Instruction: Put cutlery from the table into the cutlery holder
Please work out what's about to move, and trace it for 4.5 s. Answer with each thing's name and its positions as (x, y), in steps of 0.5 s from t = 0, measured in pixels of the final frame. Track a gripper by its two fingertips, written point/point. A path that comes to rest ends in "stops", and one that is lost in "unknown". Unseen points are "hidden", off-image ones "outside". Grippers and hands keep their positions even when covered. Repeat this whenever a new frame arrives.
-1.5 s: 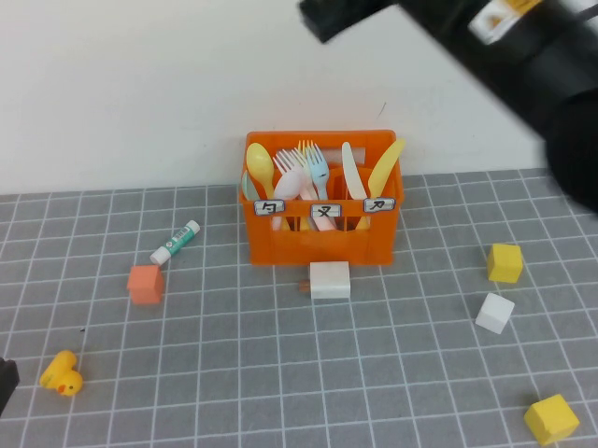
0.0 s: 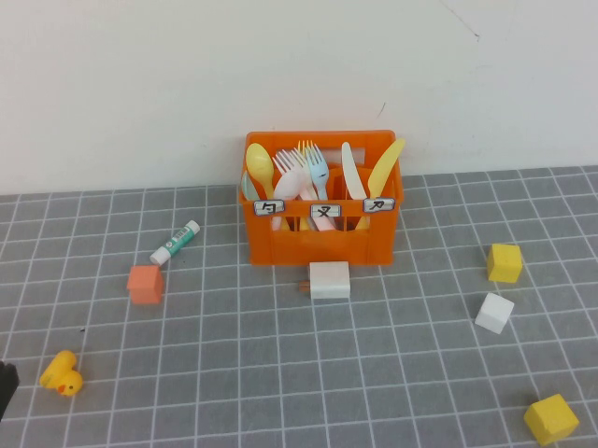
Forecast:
robot's left gripper: (9, 372)/(9, 372) (4, 381)/(5, 381) outside outside stops

